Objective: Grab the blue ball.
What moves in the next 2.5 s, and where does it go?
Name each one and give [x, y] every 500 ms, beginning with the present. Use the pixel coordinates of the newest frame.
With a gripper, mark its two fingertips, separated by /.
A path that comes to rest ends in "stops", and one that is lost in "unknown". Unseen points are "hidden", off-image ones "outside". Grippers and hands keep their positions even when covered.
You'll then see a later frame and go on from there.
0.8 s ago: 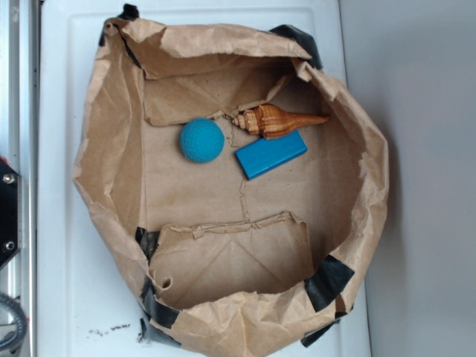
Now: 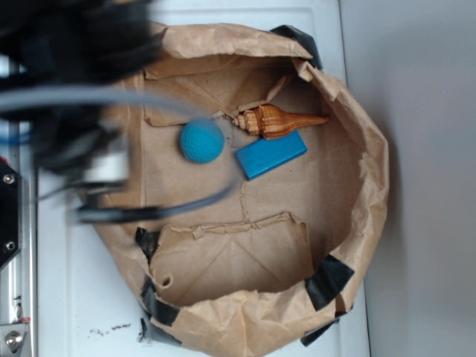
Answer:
black robot gripper: [112, 112]/[112, 45] [154, 115]/[154, 48] [192, 145]/[192, 78] [202, 161]/[202, 97] [207, 160]/[207, 97] [205, 165]/[207, 107]

